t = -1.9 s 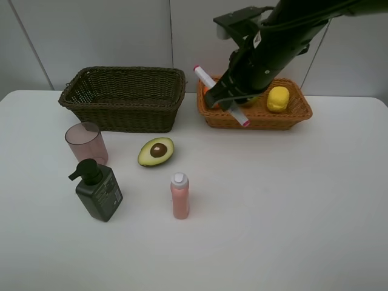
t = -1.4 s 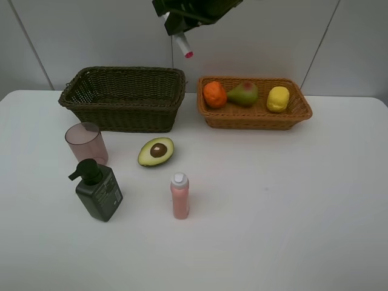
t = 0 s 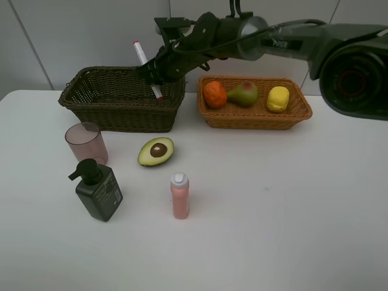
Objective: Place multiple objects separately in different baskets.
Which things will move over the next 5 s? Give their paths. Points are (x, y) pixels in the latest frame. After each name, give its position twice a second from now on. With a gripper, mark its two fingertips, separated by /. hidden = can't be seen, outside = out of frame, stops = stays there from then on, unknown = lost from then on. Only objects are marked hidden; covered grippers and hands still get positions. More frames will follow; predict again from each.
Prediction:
white marker with pink ends: (149, 70) (146, 87) (143, 104) (142, 111) stops
right gripper: (149, 84)/(157, 81) (143, 83)/(162, 78) (138, 82)/(167, 75) (144, 74)/(181, 63) (185, 56)/(223, 34) (244, 86)/(283, 58) (327, 140)/(370, 120) outside outside outside outside

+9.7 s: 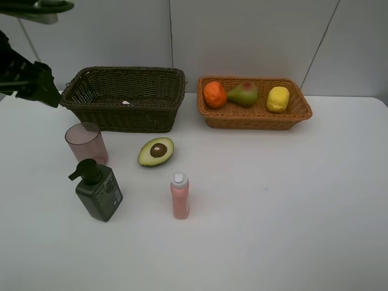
translucent pink cup: (87, 144) (87, 144) (87, 144) (87, 144) (85, 144) (83, 143) (74, 127) (64, 94) (67, 54) (88, 57) (102, 73)
left gripper: (11, 95)/(57, 107) (42, 114)/(80, 125) (45, 131)/(81, 141) (55, 140)/(87, 147) (66, 144)/(85, 147) (73, 144)/(79, 143) (61, 125)/(69, 124) (45, 89)/(55, 86) (52, 54)/(60, 52) (79, 61)/(86, 59) (96, 77)/(102, 75)

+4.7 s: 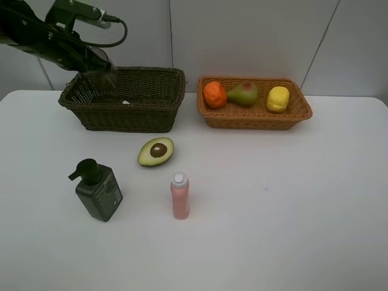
translucent pink cup: (98, 68) (104, 77) (105, 86) (100, 100) (99, 102) (99, 102) (99, 102) hidden (99, 102) stops
left gripper: (92, 72)/(99, 70) (99, 81)/(105, 79) (96, 84)/(109, 83) (90, 83)/(111, 85) (81, 71)/(103, 75) (74, 64)/(104, 70) (71, 87)/(113, 94) (65, 137)/(109, 143) (60, 175)/(103, 181) (69, 195)/(110, 201) (78, 196)/(104, 202)

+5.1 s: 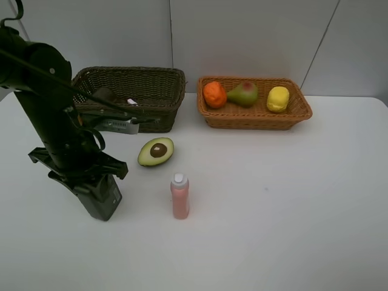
dark green pump bottle: (97, 190) (96, 184) (91, 155) (75, 71) (79, 48) (103, 65) (115, 80) (119, 90) (121, 99) (121, 103) (121, 103)
left gripper: (81, 196)/(102, 202) (79, 190)/(101, 196) (72, 159)/(97, 167) (63, 79)/(84, 85) (73, 58)/(89, 62) (98, 75)/(112, 76) (108, 83)/(125, 86) (108, 87)/(129, 91) (108, 87)/(132, 93) (103, 82)/(129, 89) (106, 80)/(139, 92)

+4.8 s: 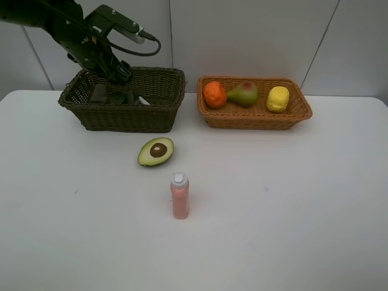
pink bottle with white cap: (180, 196) (180, 196) (180, 196) (180, 196) (180, 196) (180, 196) (180, 196) (179, 196) (176, 197) (181, 179) (170, 123)
left gripper: (98, 76)/(125, 84) (115, 85)/(154, 100) (133, 95)/(181, 117) (146, 131)/(192, 145) (153, 160)/(196, 173) (155, 182)/(196, 196) (158, 191)/(198, 206) (165, 193)/(188, 203) (165, 194)/(183, 203) (170, 176)/(189, 186) (159, 121)/(176, 130)

